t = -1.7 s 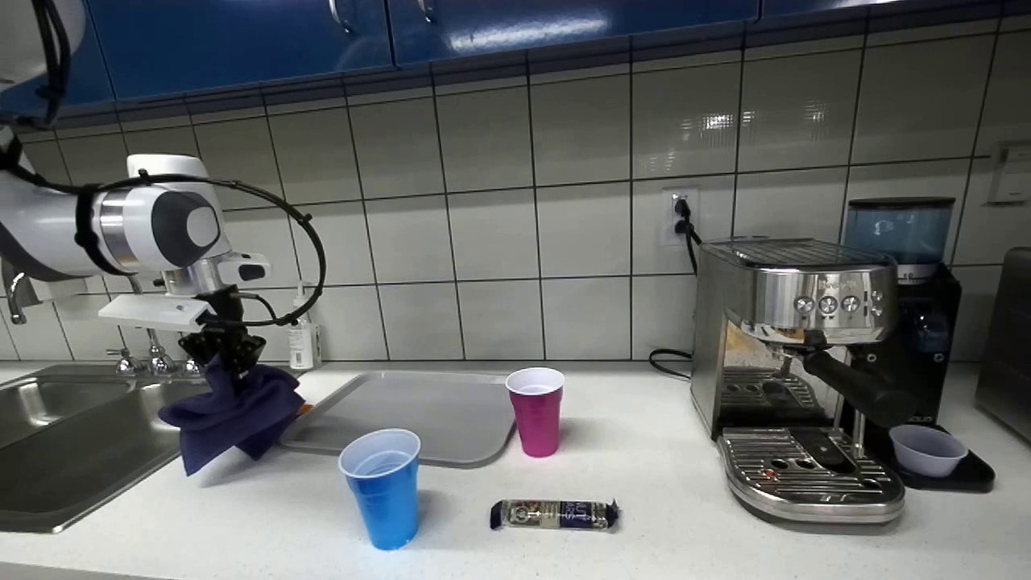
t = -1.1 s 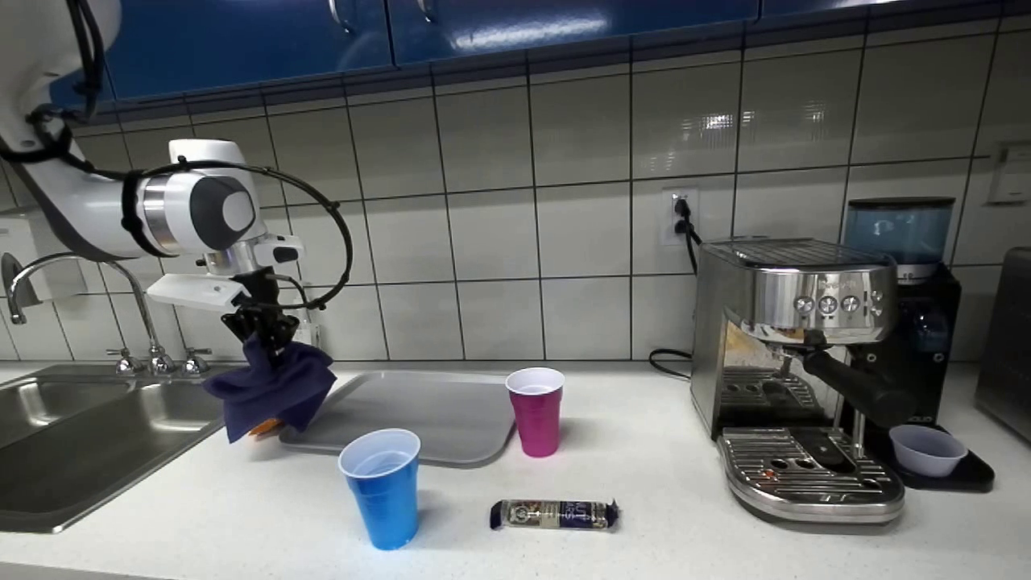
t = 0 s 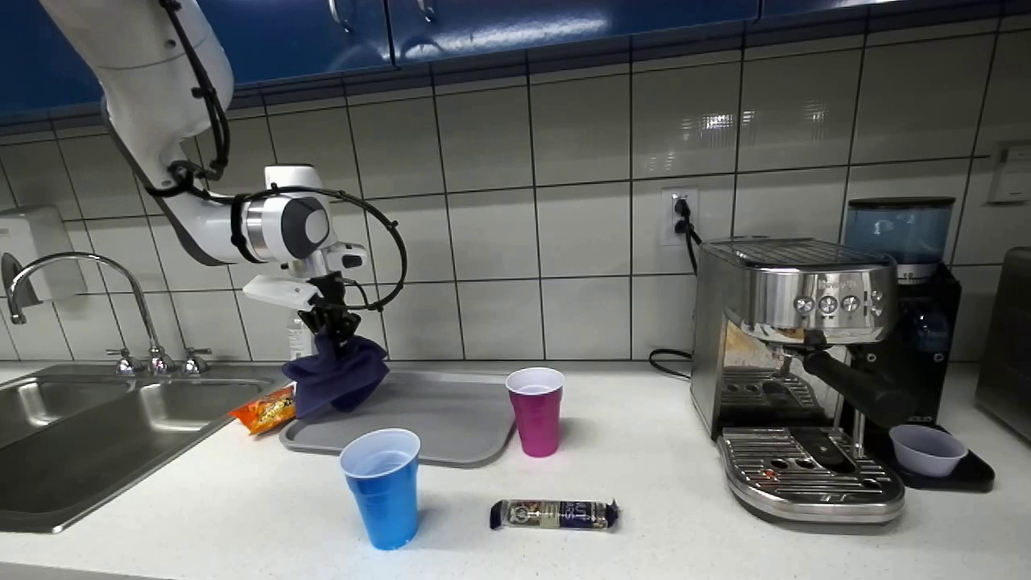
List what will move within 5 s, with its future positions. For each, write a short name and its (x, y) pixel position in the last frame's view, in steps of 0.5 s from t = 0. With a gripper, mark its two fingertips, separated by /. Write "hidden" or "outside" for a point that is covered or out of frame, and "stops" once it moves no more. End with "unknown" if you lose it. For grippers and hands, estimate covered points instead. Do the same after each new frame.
dark purple cloth: (335, 375) (347, 379) (351, 390) stops
gripper: (341, 357)/(337, 356) (352, 362)/(348, 361) (361, 362)/(339, 358) (366, 358)/(330, 352) (358, 363)/(321, 356) (348, 366)/(310, 359) (338, 366)/(299, 358) (343, 368)/(304, 359) (375, 365)/(334, 355) (392, 373)/(348, 363) (382, 396)/(334, 385)

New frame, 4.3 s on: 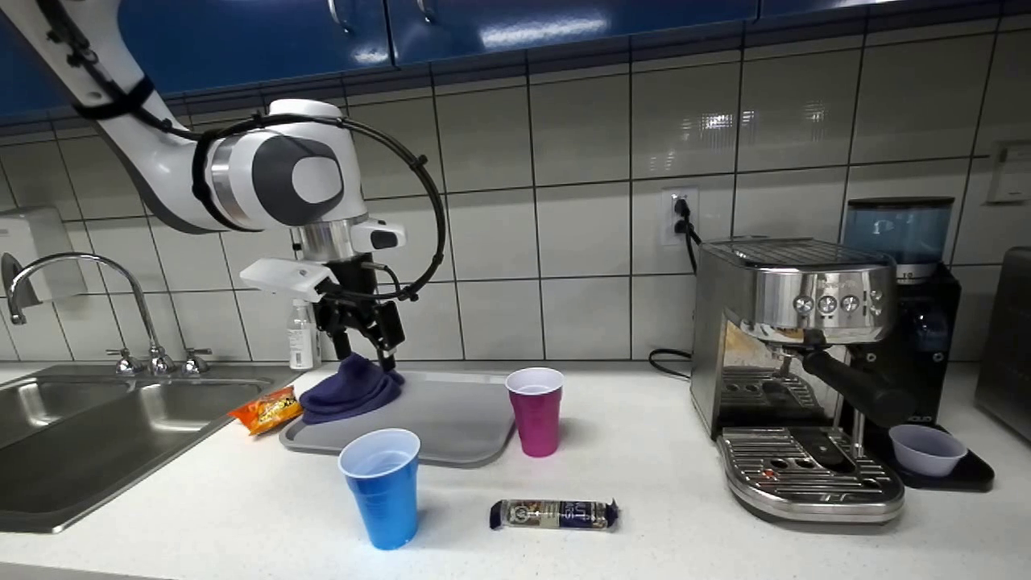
blue plastic cup: (383, 488) (383, 488) (383, 488) (383, 488) (383, 488) (383, 488) (379, 485) (370, 481) (366, 473) (358, 446) (349, 411)
gripper: (388, 369)/(345, 359) (387, 388)/(341, 377) (374, 410)/(325, 398) (368, 432)/(318, 420) (367, 452)/(317, 439) (368, 462)/(318, 448) (357, 465)/(333, 458) (346, 458)/(343, 457) (345, 452)/(342, 451) (336, 426)/(334, 425) (326, 394)/(324, 393)

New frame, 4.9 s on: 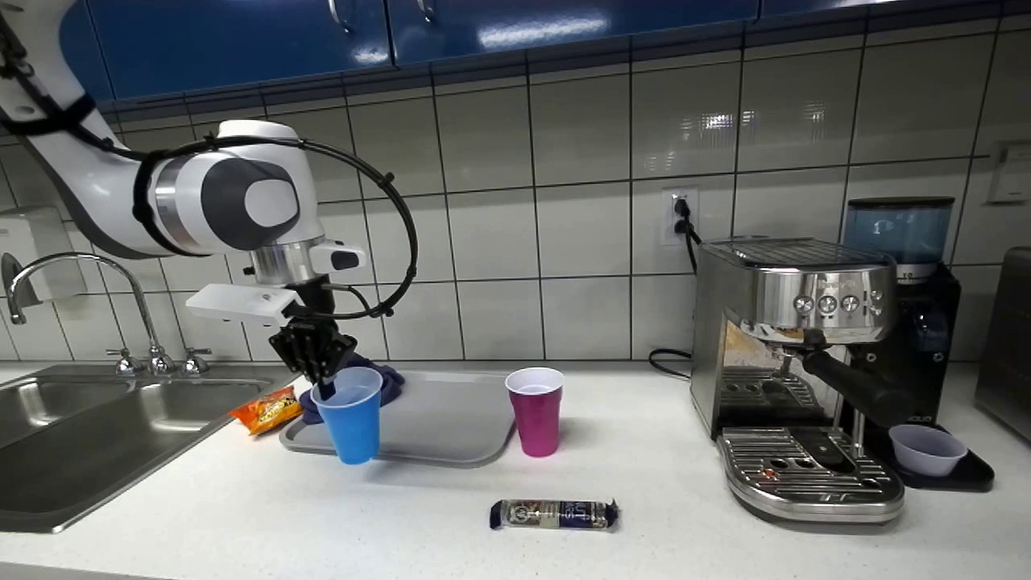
blue plastic cup: (350, 412) (347, 402) (343, 391) (342, 385) (343, 390) (344, 396) stops
gripper: (328, 397)/(325, 397) (320, 378)/(318, 378) (319, 373)/(316, 373) (319, 371)/(317, 371) (317, 382)/(315, 382) (319, 386)/(317, 386) (323, 386)/(320, 386) (335, 385)/(311, 386) (345, 372)/(298, 376) (346, 356)/(299, 359) (350, 355)/(302, 357)

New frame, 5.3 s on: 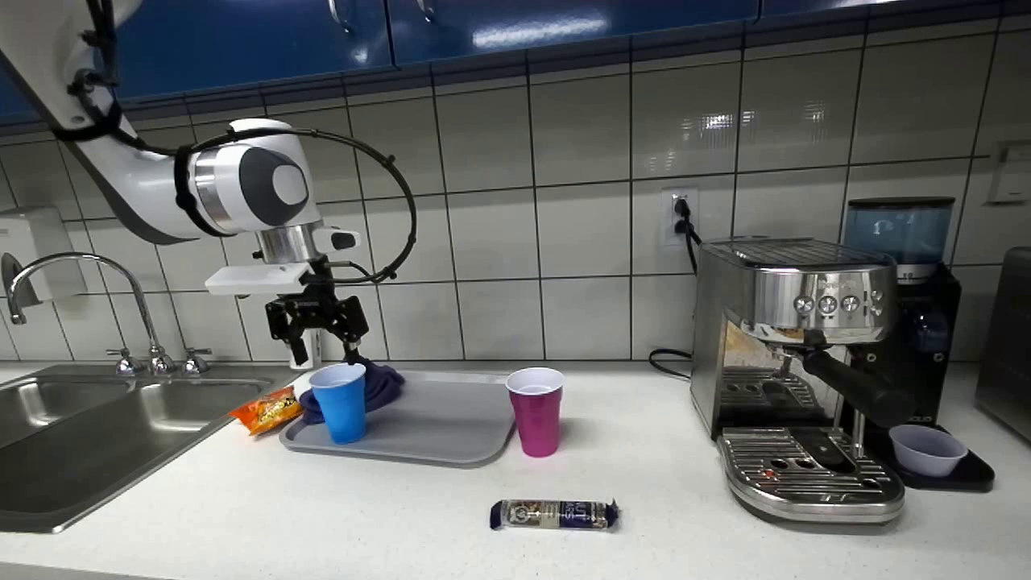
gripper: (354, 362)/(304, 364) (366, 382)/(318, 379) (388, 404)/(340, 397) (417, 420)/(372, 409) (425, 427)/(381, 414) (425, 428)/(381, 415) (437, 440)/(400, 423) (459, 465)/(431, 438) (495, 484)/(477, 452) (515, 499)/(505, 466) (535, 515)/(530, 481)

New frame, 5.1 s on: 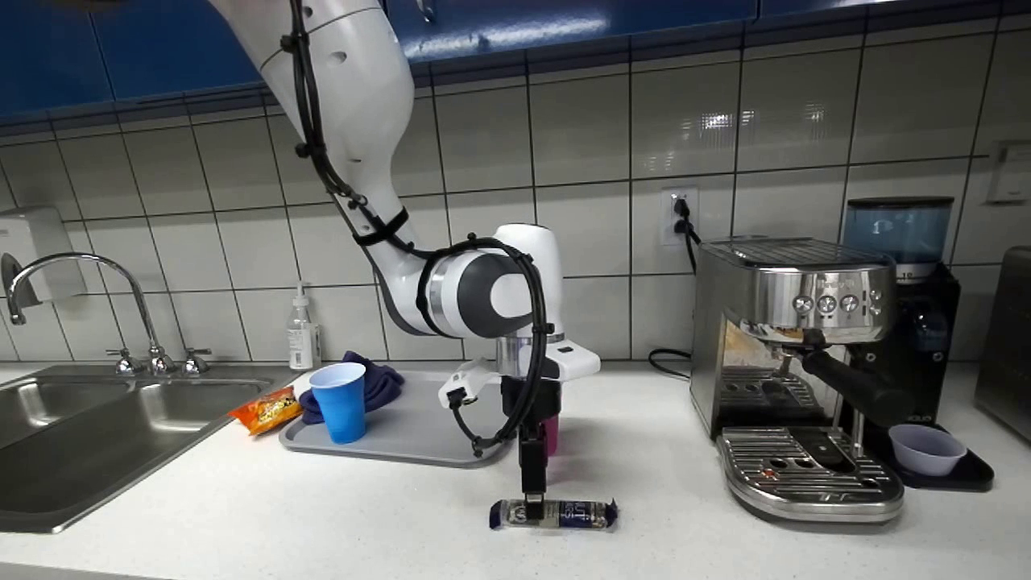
wrapped snack bar: (554, 514) (554, 514) (554, 514) (554, 514) (554, 512) (559, 493) (523, 480) (484, 468) (445, 456) (431, 438) (424, 423)
gripper: (539, 519)/(533, 484) (549, 525)/(544, 489) (555, 528)/(550, 492) (555, 527)/(552, 507) (555, 523)/(554, 512) (560, 504)/(559, 493) (543, 483)/(541, 473) (499, 470)/(496, 460) (451, 463)/(445, 454) (425, 450)/(418, 444) (429, 428)/(422, 423)

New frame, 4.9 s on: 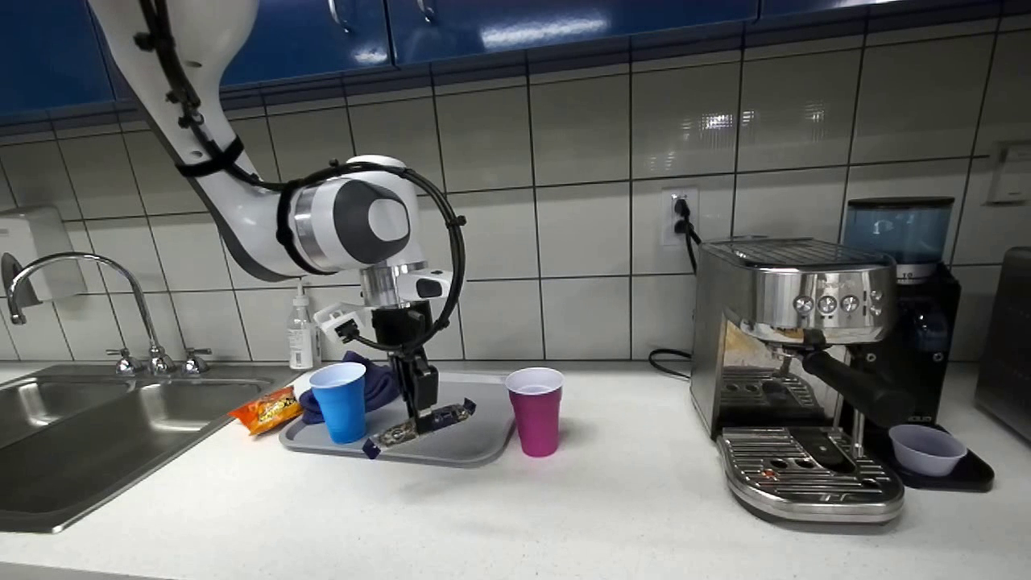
wrapped snack bar: (420, 425) (432, 416) (433, 414) (433, 414) (439, 413) (444, 415) stops
gripper: (426, 432)/(419, 427) (439, 420)/(432, 416) (439, 417)/(432, 413) (438, 419)/(431, 416) (444, 417)/(438, 413) (449, 418)/(443, 414) (455, 420)/(446, 415) (468, 400)/(448, 389) (467, 392)/(444, 383) (467, 399)/(438, 391) (456, 412)/(420, 404)

